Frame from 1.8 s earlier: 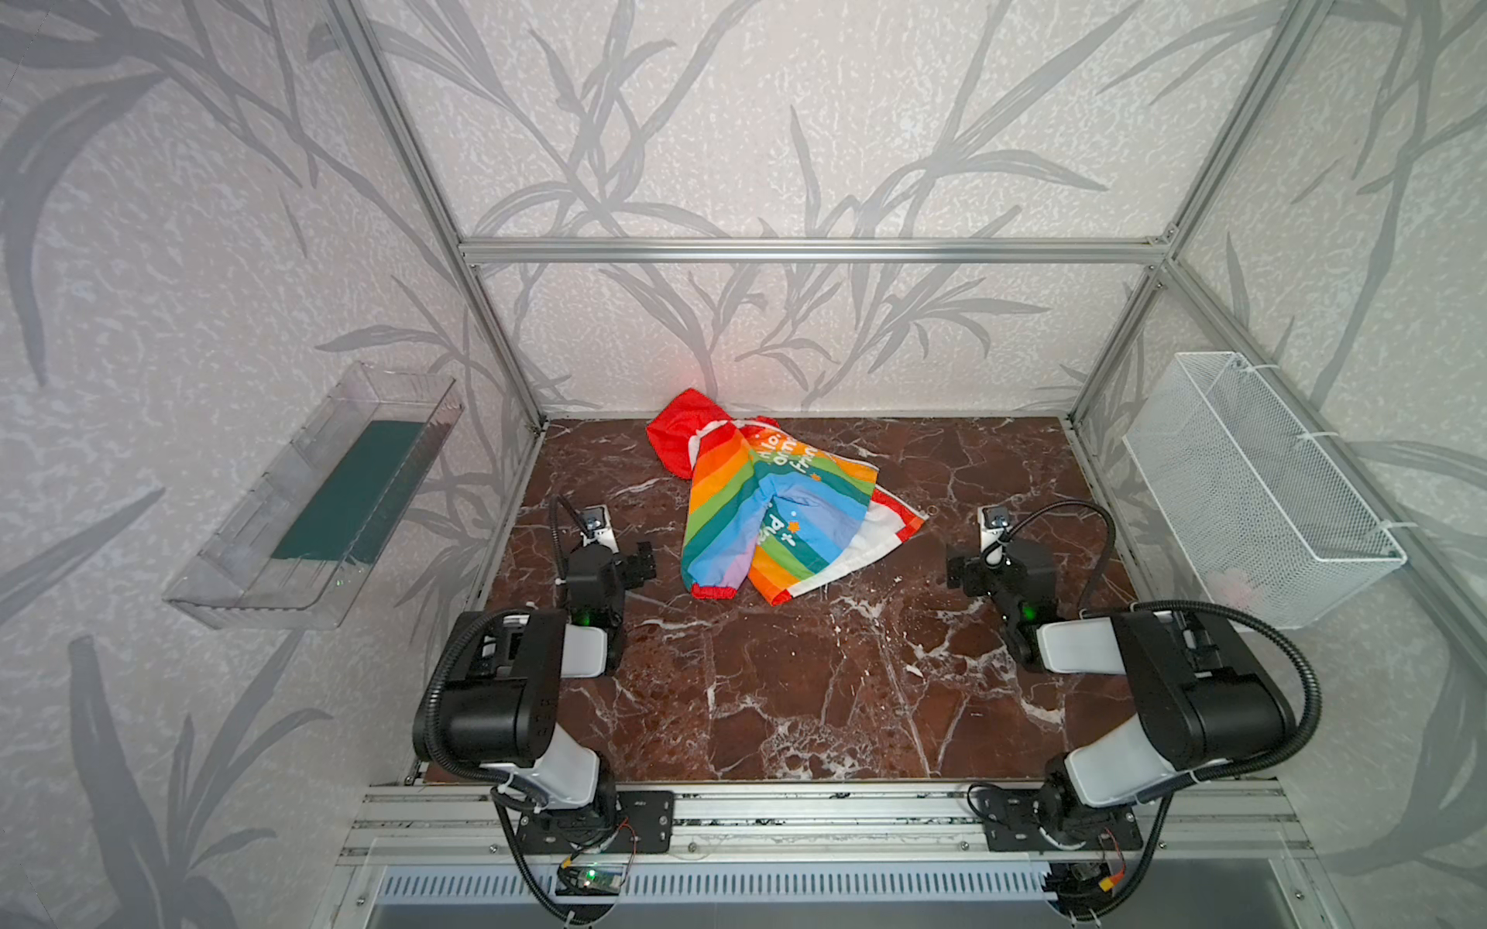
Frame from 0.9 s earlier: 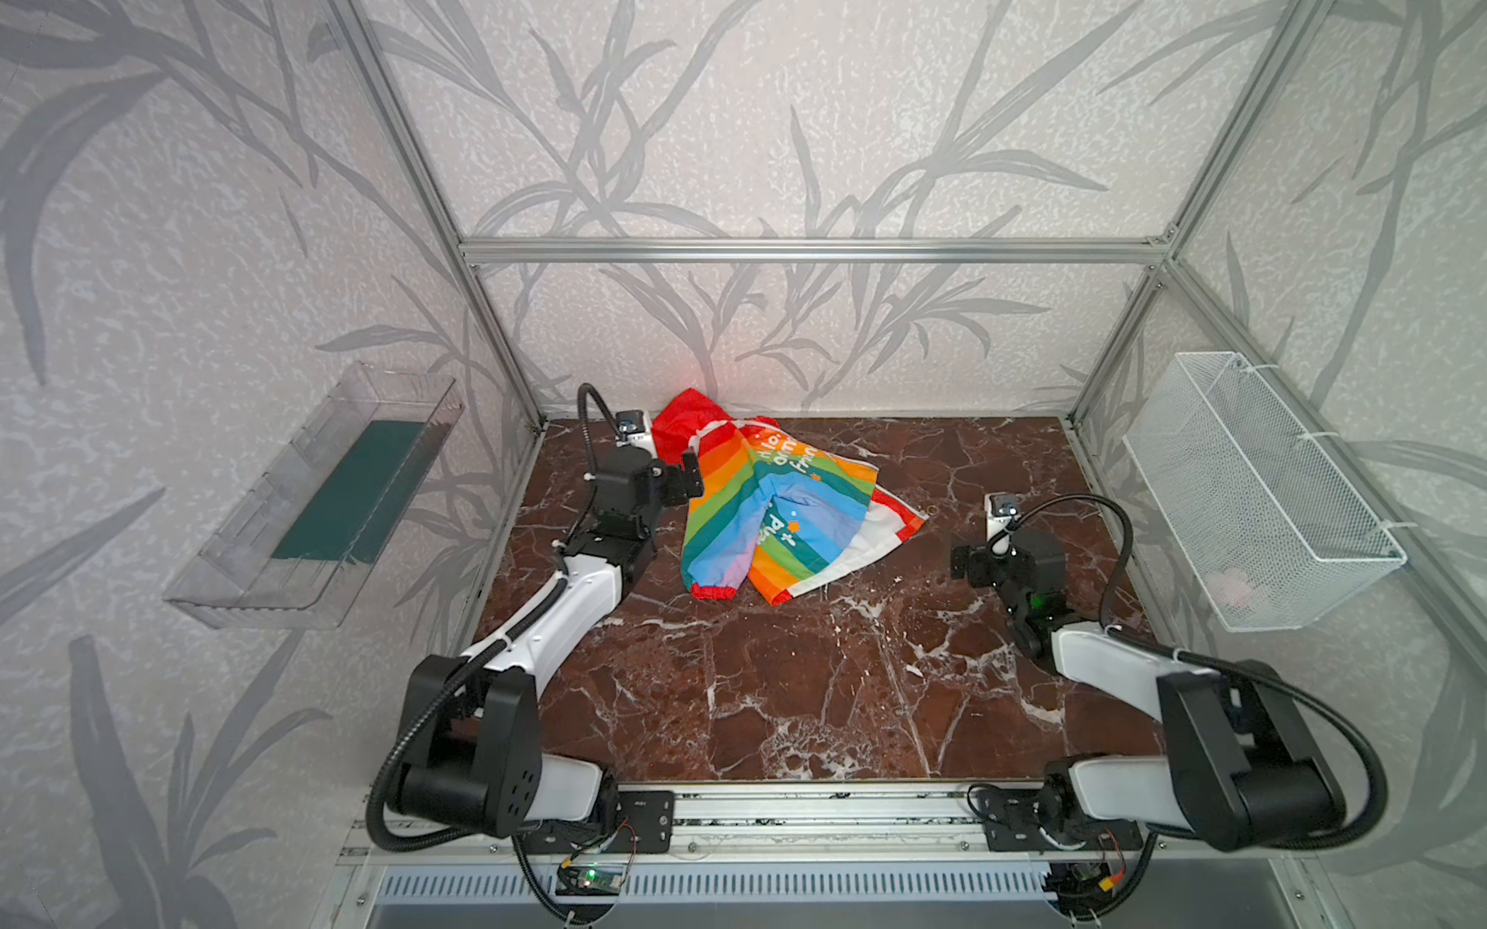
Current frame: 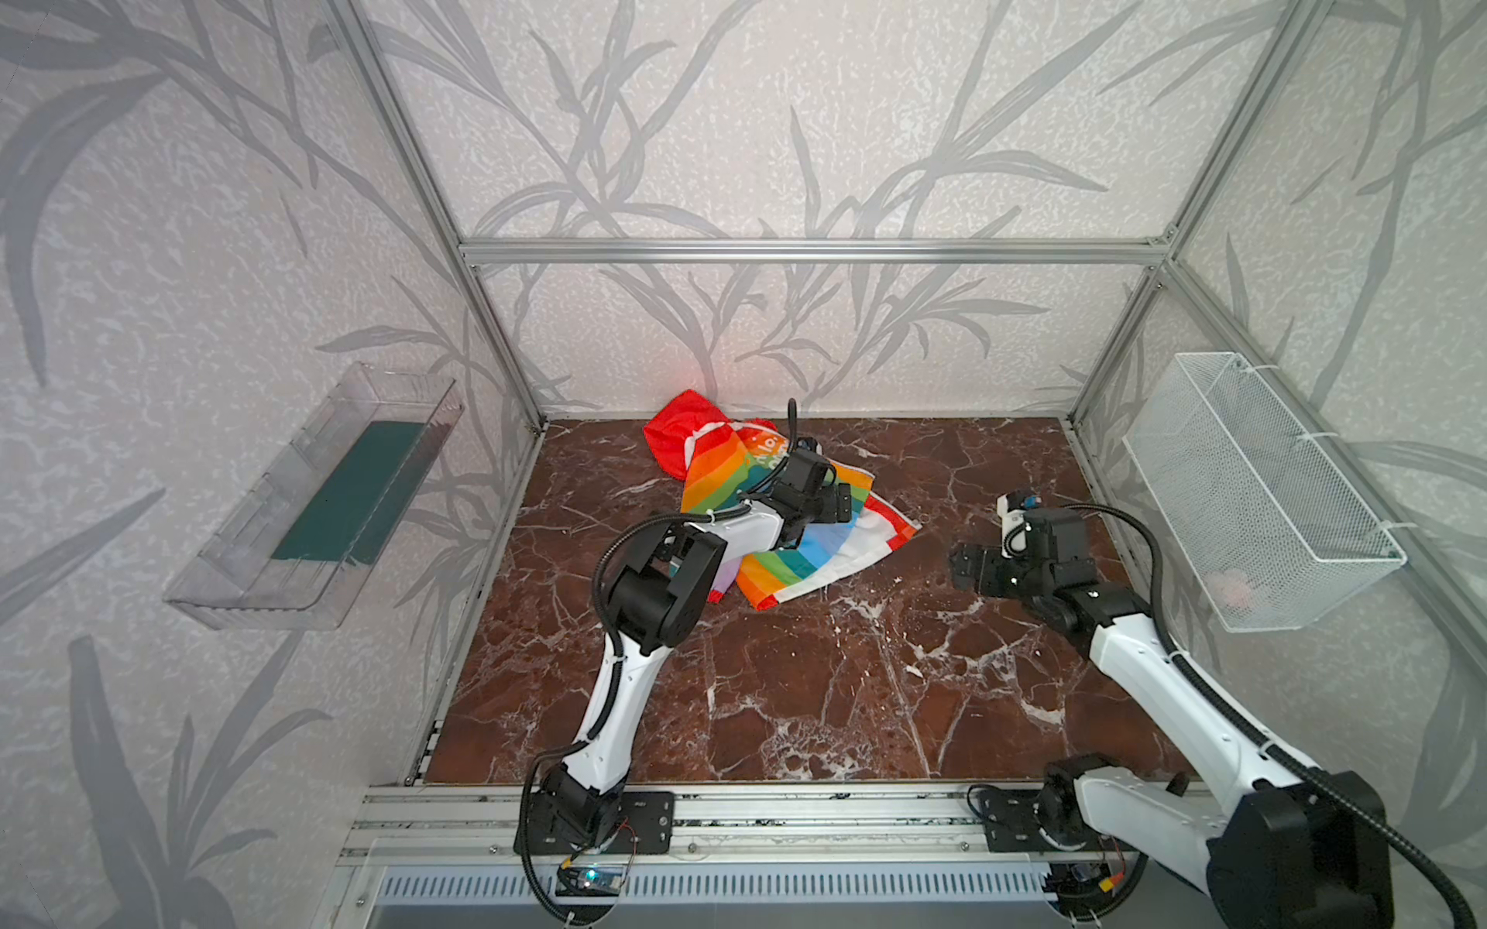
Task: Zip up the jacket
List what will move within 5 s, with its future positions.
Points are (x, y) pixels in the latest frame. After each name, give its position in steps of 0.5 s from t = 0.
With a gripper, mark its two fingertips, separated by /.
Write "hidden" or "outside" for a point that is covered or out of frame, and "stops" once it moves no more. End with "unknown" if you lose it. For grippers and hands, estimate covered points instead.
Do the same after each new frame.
rainbow hooded jacket: (774, 509) (751, 555) (719, 593) (718, 595) (718, 595) (741, 584) (794, 559) (806, 560) stops
robot's left gripper: (806, 496)/(850, 496) (787, 563)/(831, 564) (719, 563)/(767, 559) (689, 582)/(735, 565) (689, 617)/(733, 598) (698, 624)/(741, 605) (776, 571)/(815, 560) (781, 589)/(813, 572) (835, 589)/(845, 576) (835, 594)/(842, 583) (836, 593)/(839, 588)
robot's right gripper: (949, 555)/(1002, 560) (925, 554)/(975, 564) (851, 562)/(882, 562) (829, 599)/(846, 598) (810, 611)/(830, 605) (820, 615)/(820, 615) (895, 574)/(896, 574) (838, 577)/(839, 577) stops

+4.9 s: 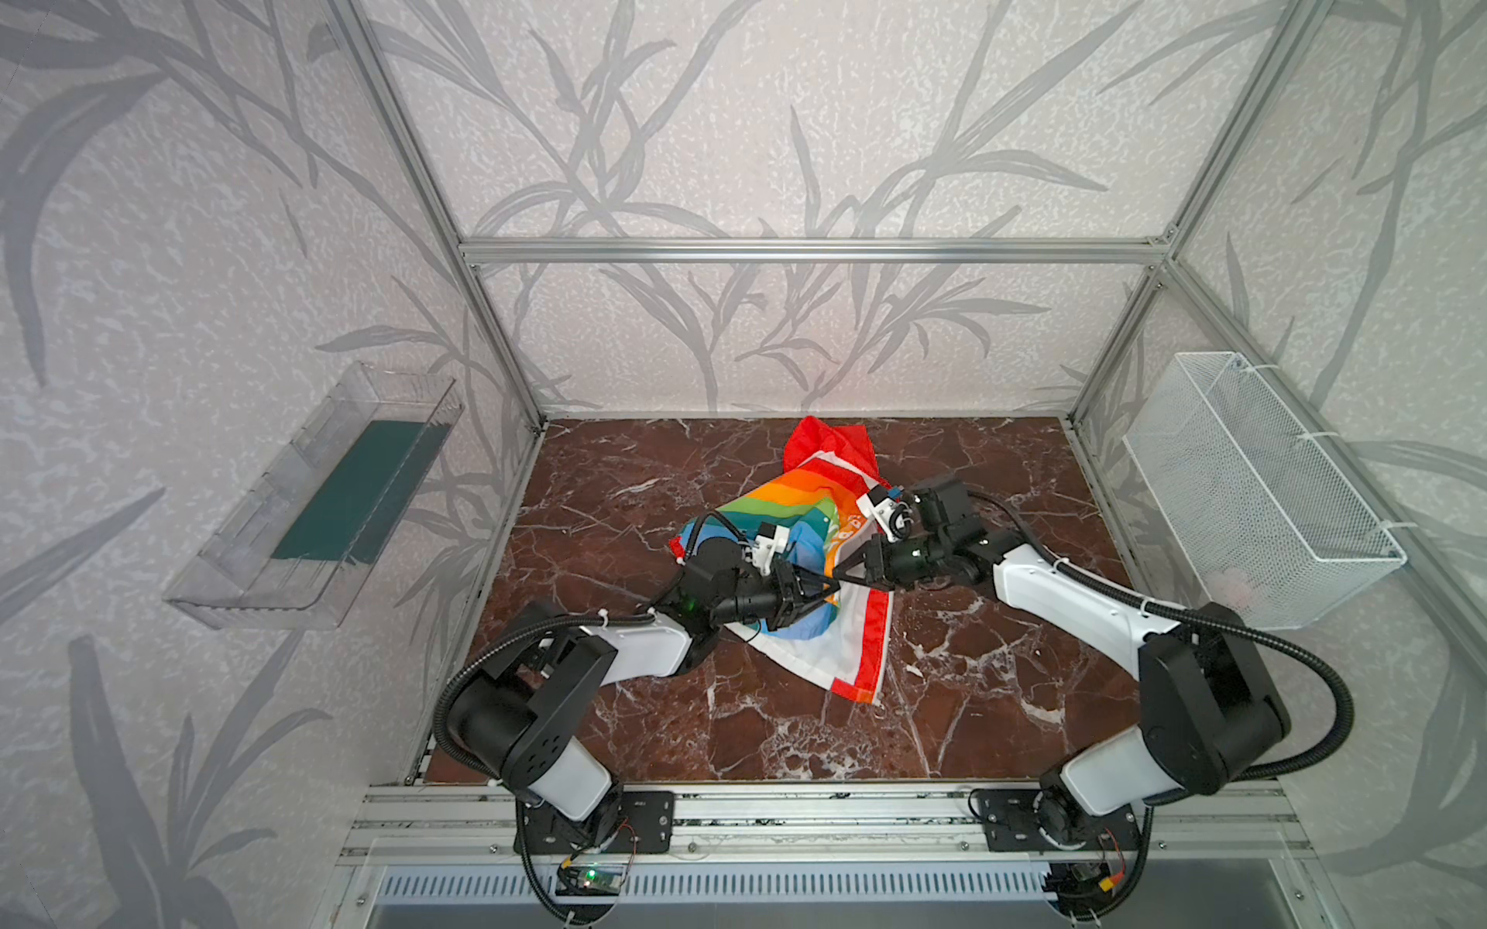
robot's left gripper: (836, 593)/(839, 587) (834, 596)/(836, 593) (829, 604)/(829, 604) (811, 608)/(811, 608) (797, 601)/(797, 601) (794, 602)/(794, 602) (806, 583)/(806, 583) (762, 621)/(762, 621) (735, 621)/(735, 621) stops
robot's right gripper: (835, 574)/(835, 574) (838, 573)/(838, 574) (852, 577)/(871, 584) (887, 665)/(906, 668) (864, 663)/(882, 665) (896, 645)/(897, 645) (920, 613)/(921, 613) (811, 652)/(817, 651) (763, 647)/(781, 649) (783, 665)/(805, 668) (759, 679)/(780, 685)

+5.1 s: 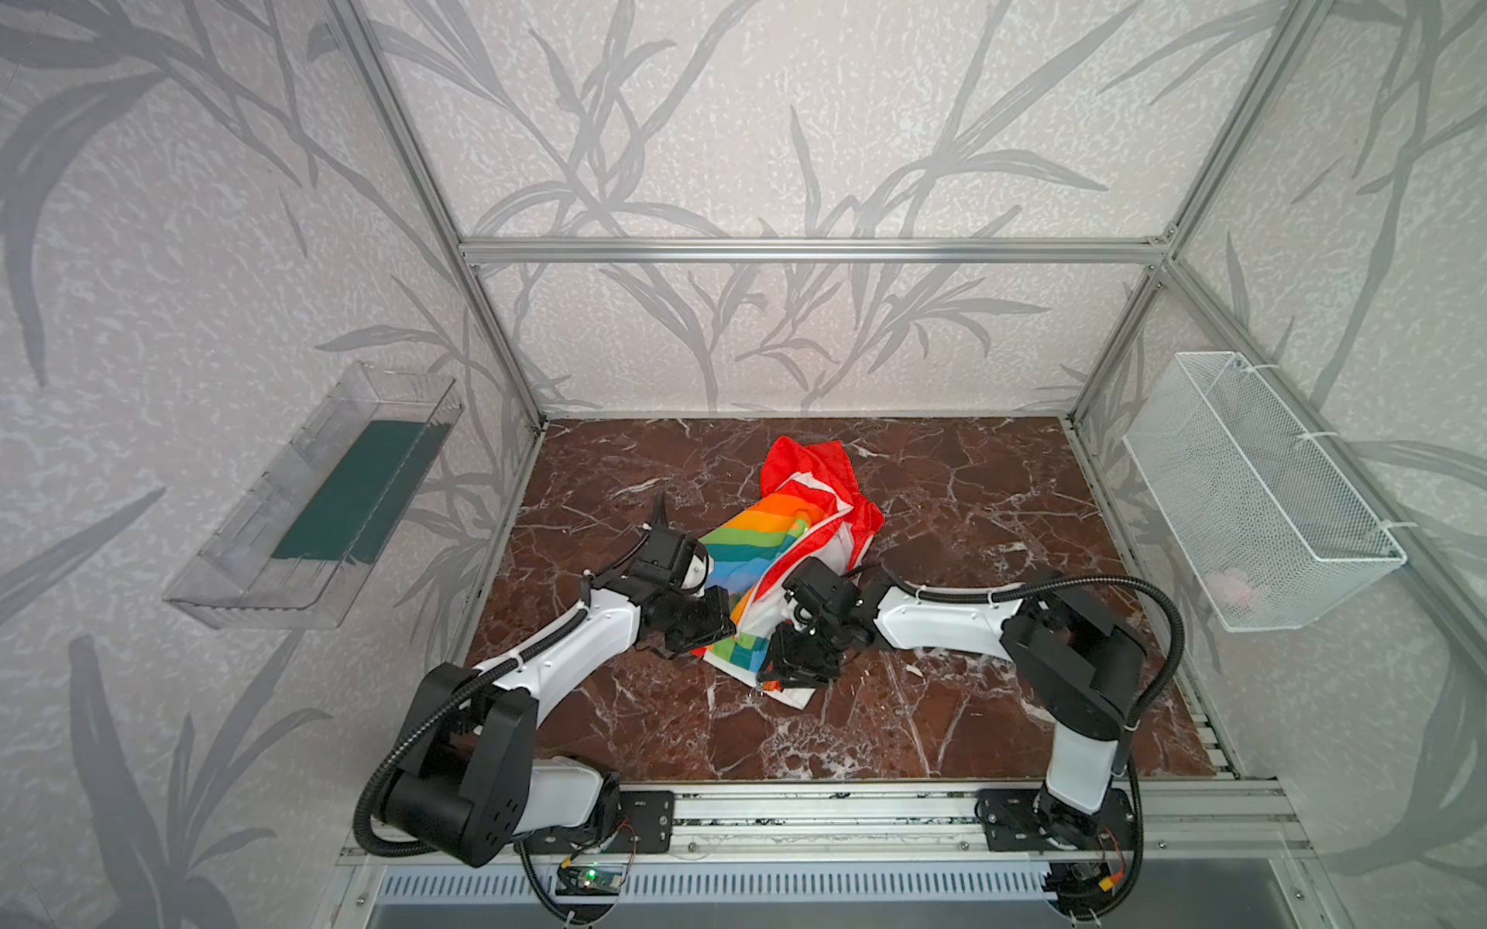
rainbow hooded jacket: (785, 569) (784, 565) (780, 554) (799, 567) (818, 595) (820, 603) (826, 598) (838, 596) stops
robot's left gripper: (736, 629)/(736, 629) (743, 616)/(743, 616) (770, 534)/(770, 534) (796, 542)/(796, 542) (802, 544)/(802, 544) (807, 531)/(807, 531) (814, 506)/(814, 506) (830, 494)/(830, 494) (833, 498)/(833, 498) stops
robot's right gripper: (759, 680)/(779, 685) (781, 665)/(781, 665) (798, 615)/(798, 615) (863, 585)/(863, 585) (859, 560)/(859, 560) (852, 564)/(852, 564) (867, 534)/(867, 534) (880, 520)/(880, 520) stops

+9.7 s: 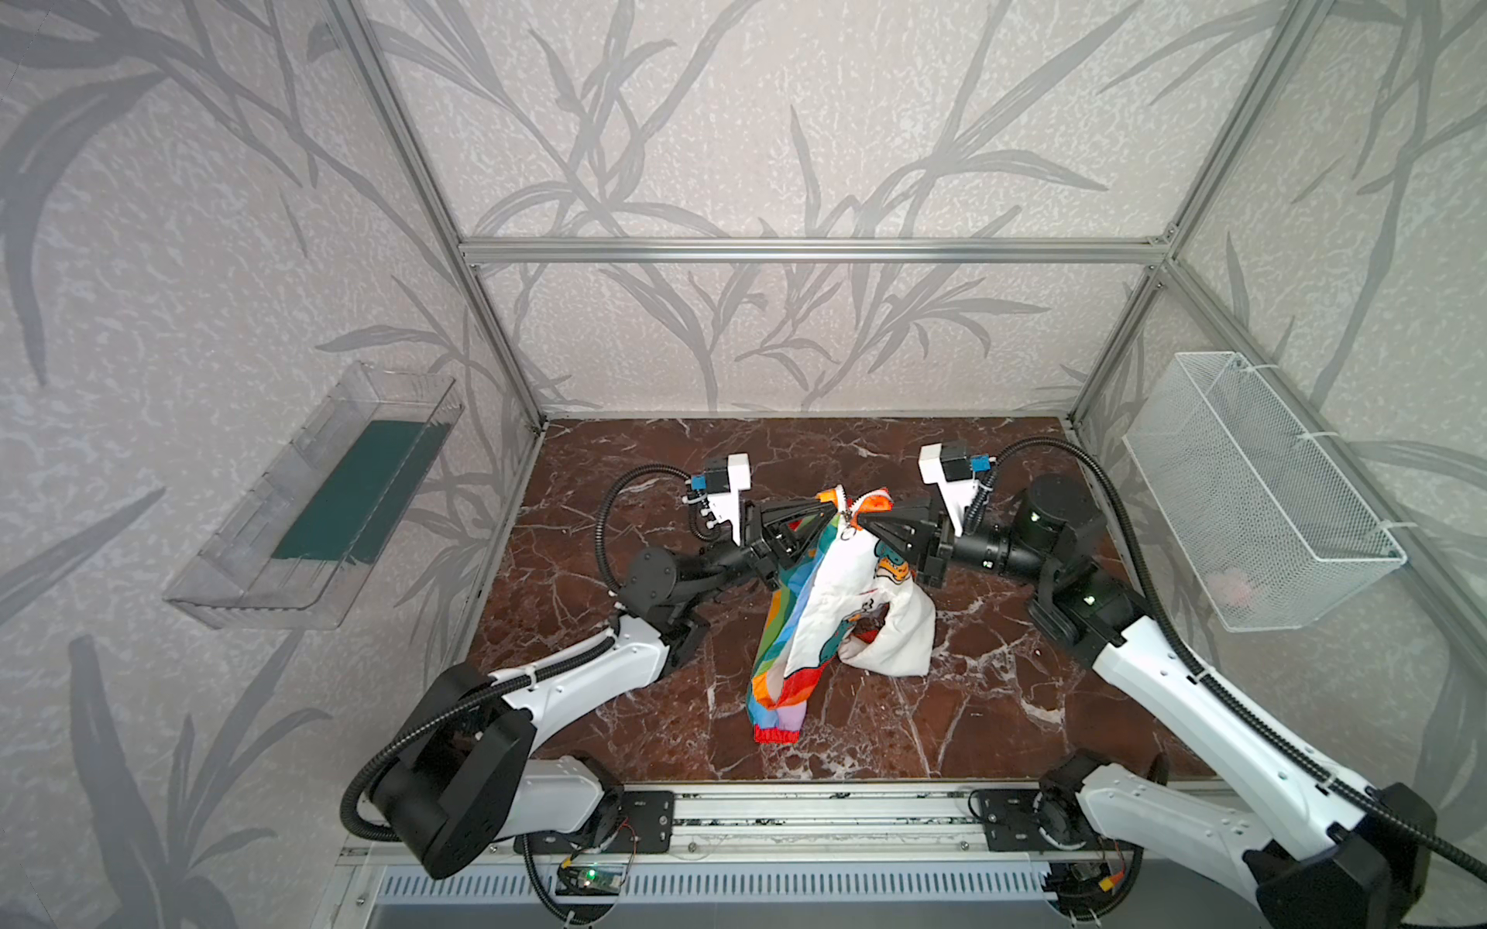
rainbow hooded jacket: (836, 608) (836, 608) (836, 611) (836, 613) (848, 582) (862, 508) (866, 521) (867, 538) stops
robot's left gripper: (833, 508)/(833, 508) (834, 511)/(834, 511) (832, 518)/(832, 518) (837, 527)/(837, 527) (846, 476)/(846, 476) (854, 403)/(854, 403) (860, 601)/(860, 601) (861, 619)/(861, 619) (858, 628)/(858, 628) (862, 611)/(862, 611) (862, 607)/(862, 607)
robot's right gripper: (859, 518)/(859, 518) (859, 517)/(859, 517) (859, 519)/(859, 519) (863, 521)/(863, 521) (873, 472)/(873, 472) (892, 401)/(892, 401) (891, 603)/(891, 603) (895, 623)/(899, 621) (925, 649)/(939, 634) (887, 662)/(908, 623) (862, 630)/(891, 582)

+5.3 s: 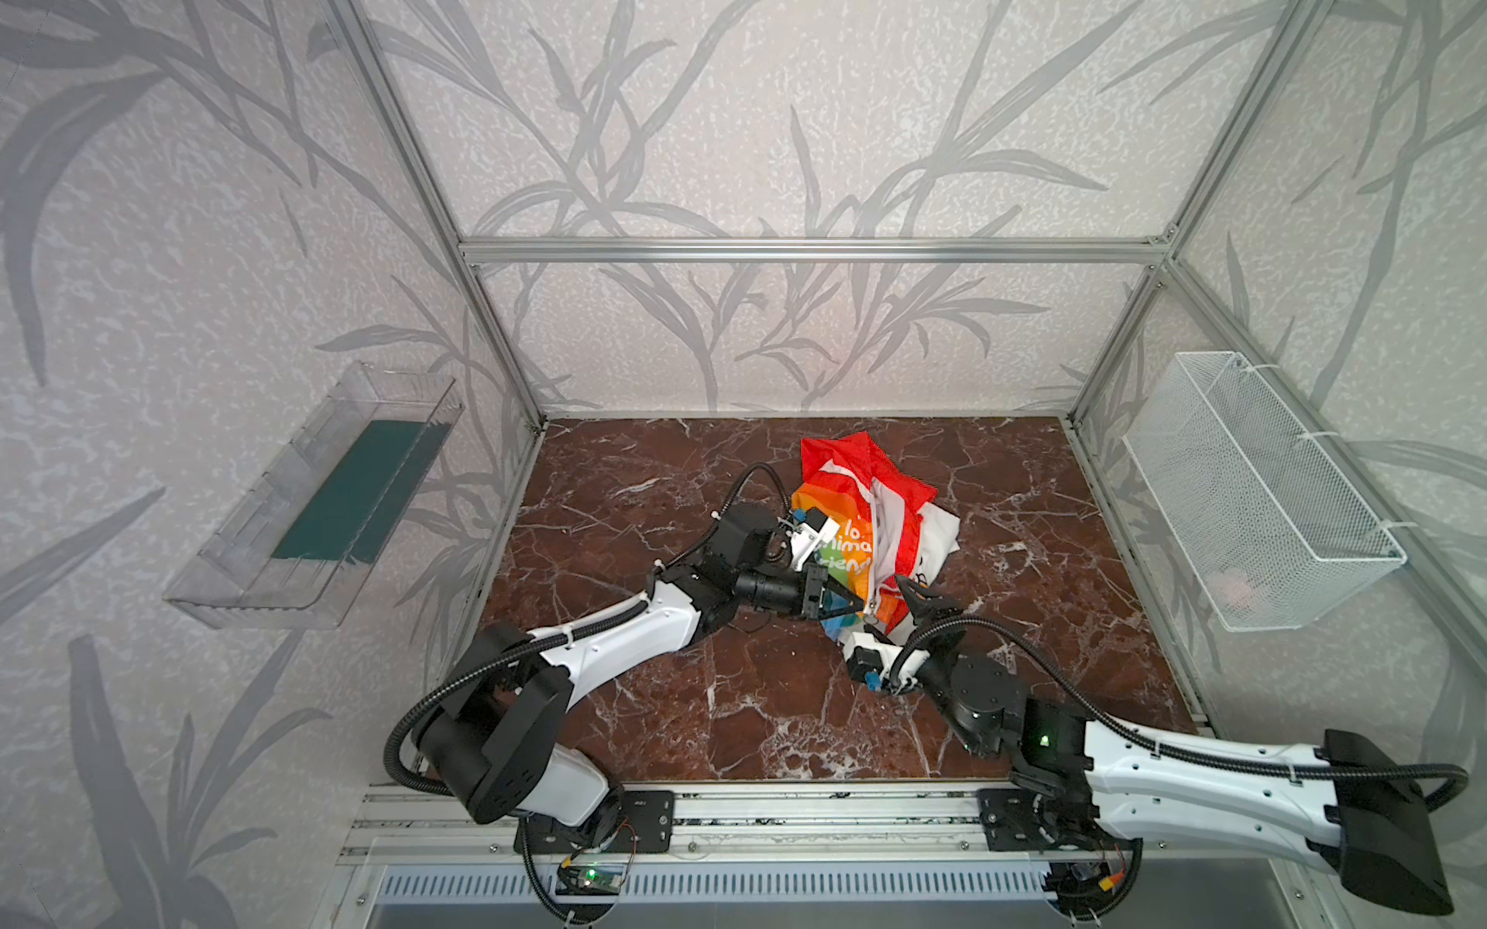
robot's right gripper: (868, 625)/(897, 579) (871, 625)/(894, 578) (870, 618)/(893, 574) (875, 617)/(891, 585) (880, 606)/(880, 606) (878, 610)/(878, 610) (869, 621)/(873, 611) stops

